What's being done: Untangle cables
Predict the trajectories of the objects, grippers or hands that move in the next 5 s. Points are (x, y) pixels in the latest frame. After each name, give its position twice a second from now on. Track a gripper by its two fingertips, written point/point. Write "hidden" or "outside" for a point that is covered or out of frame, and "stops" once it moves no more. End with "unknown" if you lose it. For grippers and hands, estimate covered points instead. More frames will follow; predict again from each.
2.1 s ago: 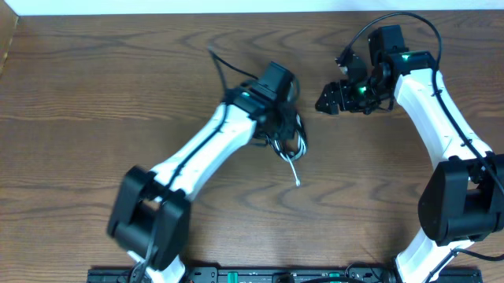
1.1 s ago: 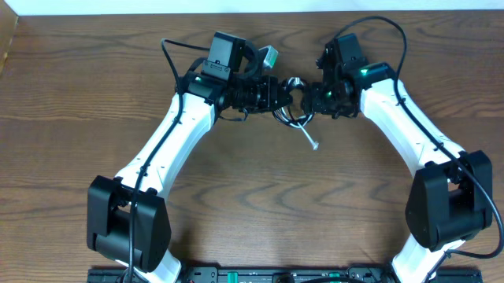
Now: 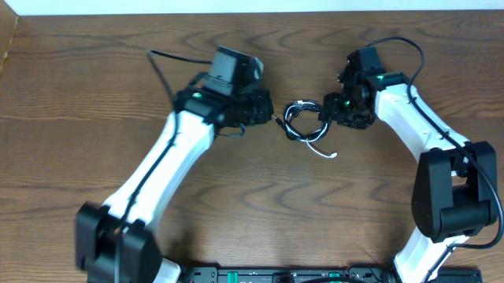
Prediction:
black cable: (305, 121) (307, 121) (311, 121) (315, 122) (318, 123) (321, 124) (311, 123) (292, 109) (289, 110) (288, 114) (293, 128)
white cable: (308, 126) (311, 126) (317, 127) (317, 129) (317, 130) (317, 132) (311, 129) (294, 116) (288, 116) (285, 118) (290, 128)
robot's left gripper: (270, 110)/(271, 110) (288, 130)/(292, 128) (295, 138)/(298, 136) (298, 138)/(302, 136) (305, 135)/(306, 135) (306, 118)/(308, 118) (304, 105)/(305, 105) (291, 94)/(293, 94) (282, 81)/(283, 80) (284, 82)/(285, 82) (234, 93)/(252, 88)
robot's right gripper: (320, 117)/(341, 121) (322, 118)/(347, 124) (323, 119)/(349, 124) (323, 119)/(349, 125) (323, 120)/(349, 125) (312, 120)/(337, 121) (307, 117)/(329, 119) (303, 129)/(319, 125) (288, 136)/(294, 124) (283, 119)/(283, 118) (288, 137)/(288, 137)

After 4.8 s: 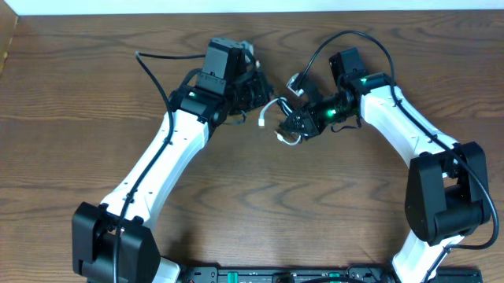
black cable: (288, 116) (298, 141) (300, 137) (302, 131) (307, 129) (309, 127) (320, 112) (320, 122) (313, 127) stops
white cable: (283, 119) (299, 140) (305, 136) (309, 130) (313, 128) (315, 126) (321, 113) (310, 123) (303, 127) (310, 127) (311, 127)
robot's left gripper: (267, 90)/(268, 89) (226, 94)/(249, 90) (265, 101)/(283, 108) (272, 102)/(289, 109) (295, 104)/(300, 111) (300, 104)/(301, 105) (286, 96)/(287, 96) (271, 98)/(272, 98) (274, 100)/(275, 100) (298, 124)/(300, 124) (288, 128)/(291, 127)
robot's right gripper: (284, 128)/(284, 128) (291, 148)/(291, 148) (296, 148)/(296, 148) (301, 138)/(301, 138) (302, 138)/(302, 138) (302, 138)/(302, 137) (308, 123)/(308, 123) (318, 118)/(330, 116) (317, 115)/(341, 116) (338, 109)/(363, 116) (338, 110)/(365, 117)

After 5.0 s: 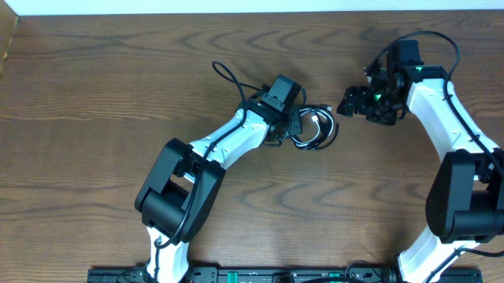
black cable: (314, 127) (315, 127) (312, 126) (299, 119) (292, 115) (286, 111) (283, 110) (284, 109) (294, 108) (308, 107) (321, 106)
white cable: (311, 127) (312, 127) (311, 126) (301, 119) (294, 115) (288, 112) (285, 112) (285, 114) (297, 110) (317, 103) (333, 98)
robot's left gripper: (288, 128)/(291, 127) (287, 130)/(295, 129) (288, 131)/(290, 131) (286, 106)/(287, 105) (268, 102)/(269, 100) (270, 105)/(271, 104) (271, 106)/(272, 105) (275, 106)/(275, 105) (268, 113)/(269, 111) (243, 113)/(243, 112) (236, 114)/(237, 113)
robot's right gripper: (338, 110)/(365, 117) (339, 111)/(365, 118) (329, 112)/(353, 116) (311, 112)/(328, 111) (304, 109)/(324, 105) (293, 114)/(307, 110) (287, 126)/(293, 117) (287, 123)/(294, 114) (286, 122)/(286, 122) (324, 94)/(324, 94) (358, 91)/(358, 91)

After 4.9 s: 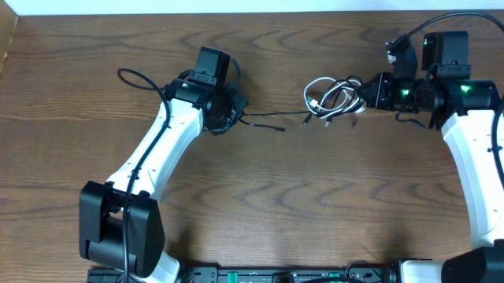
black cable: (319, 106) (327, 106) (335, 106) (340, 106) (341, 107) (342, 108) (346, 108) (333, 107) (327, 105) (328, 102) (328, 98)
white cable: (332, 97) (336, 102) (339, 108) (342, 111) (342, 113) (343, 115) (348, 115) (334, 113) (328, 112) (331, 107) (333, 103)
robot's left gripper: (237, 115)/(238, 114) (222, 113)/(243, 108) (275, 90)/(291, 91) (325, 98)/(336, 100) (336, 103)/(345, 104) (342, 105)/(352, 104) (335, 107)/(336, 106) (322, 103)/(323, 103) (330, 101)/(333, 101) (326, 97)/(333, 95) (309, 102)/(315, 99)
robot's right gripper: (359, 91)/(359, 91) (352, 93)/(352, 93) (349, 93)/(349, 93) (348, 93)/(348, 93) (348, 92)/(348, 92) (347, 92)/(347, 92) (359, 93)/(359, 93) (341, 96)/(341, 96) (327, 90)/(327, 90) (328, 88)/(328, 88) (332, 103)/(333, 103)

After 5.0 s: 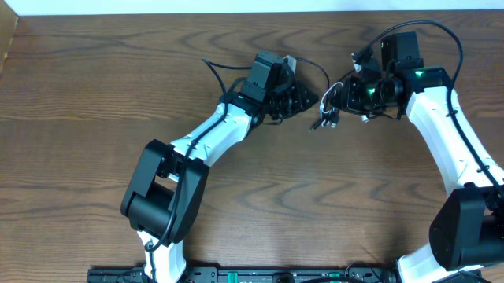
black cable: (328, 98) (321, 99) (326, 100) (331, 100) (332, 100) (332, 102) (331, 104) (328, 104) (316, 101) (304, 102) (300, 102)
white cable: (333, 103) (328, 106) (331, 106) (332, 107) (332, 107) (332, 111) (331, 114) (326, 117) (319, 106) (309, 103) (303, 102)
robot's left gripper: (309, 102)/(315, 99) (284, 105)/(291, 102) (290, 99)/(303, 96) (303, 91)/(322, 90) (307, 88)/(327, 94) (316, 90)/(336, 96) (322, 92)/(342, 99) (317, 108)/(318, 108) (315, 90)/(316, 90) (303, 94)/(304, 94) (295, 90)/(296, 90)
robot's right gripper: (332, 103)/(333, 103) (299, 114)/(326, 114) (337, 97)/(360, 102) (371, 91)/(393, 100) (369, 95)/(392, 105) (365, 96)/(390, 105) (366, 94)/(391, 103) (364, 94)/(390, 103) (332, 89)/(354, 93) (311, 90)/(324, 91) (302, 94)/(311, 96)

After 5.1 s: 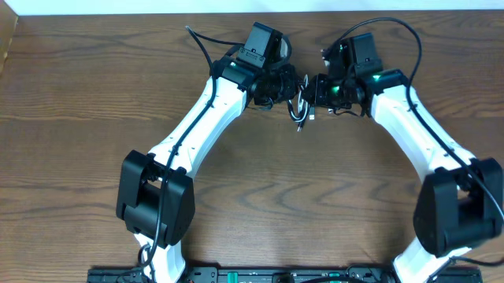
black cable: (299, 101) (294, 99) (279, 94) (293, 91) (305, 97) (314, 103) (320, 110) (320, 87) (318, 72) (320, 99) (321, 105)
white cable: (302, 101) (297, 99) (295, 94) (302, 105) (315, 108) (323, 110) (327, 112) (331, 93) (332, 82) (330, 103) (330, 108)
robot's left gripper: (294, 90)/(296, 89) (293, 88)/(294, 88) (265, 85)/(266, 84) (285, 90)/(286, 90) (308, 92)/(309, 92) (306, 89)/(307, 89) (309, 110)/(310, 110) (310, 126)/(319, 133) (298, 110)/(311, 116) (287, 101)/(303, 104) (286, 104)/(303, 105)
robot's right gripper: (302, 95)/(310, 96) (298, 93)/(298, 93) (331, 79)/(331, 79) (368, 70)/(368, 70) (338, 91)/(349, 89) (327, 108)/(327, 108) (331, 75)/(331, 75) (333, 50)/(333, 50) (334, 69)/(334, 69) (330, 91)/(330, 91) (331, 86)/(331, 86)

